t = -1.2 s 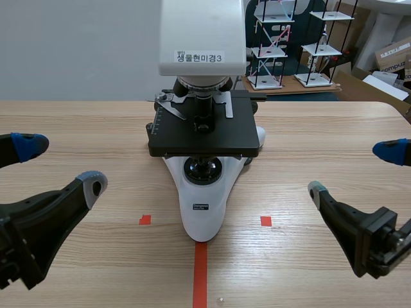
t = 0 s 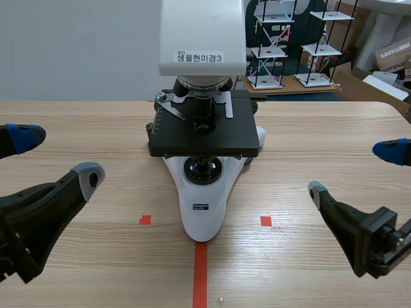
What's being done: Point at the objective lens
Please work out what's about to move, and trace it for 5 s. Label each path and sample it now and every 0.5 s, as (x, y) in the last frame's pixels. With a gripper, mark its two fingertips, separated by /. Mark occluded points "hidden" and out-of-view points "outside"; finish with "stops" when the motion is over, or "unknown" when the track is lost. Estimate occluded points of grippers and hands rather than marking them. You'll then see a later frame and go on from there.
robot's left gripper: (42, 138)/(91, 167) (42, 138)/(91, 167) (42, 138)/(91, 167) (42, 138)/(91, 167) (42, 138)/(91, 167) (47, 141)/(84, 163) (64, 135)/(64, 135) (103, 152)/(103, 152) (144, 126)/(144, 126) (157, 123)/(157, 123) (157, 122)/(157, 122)

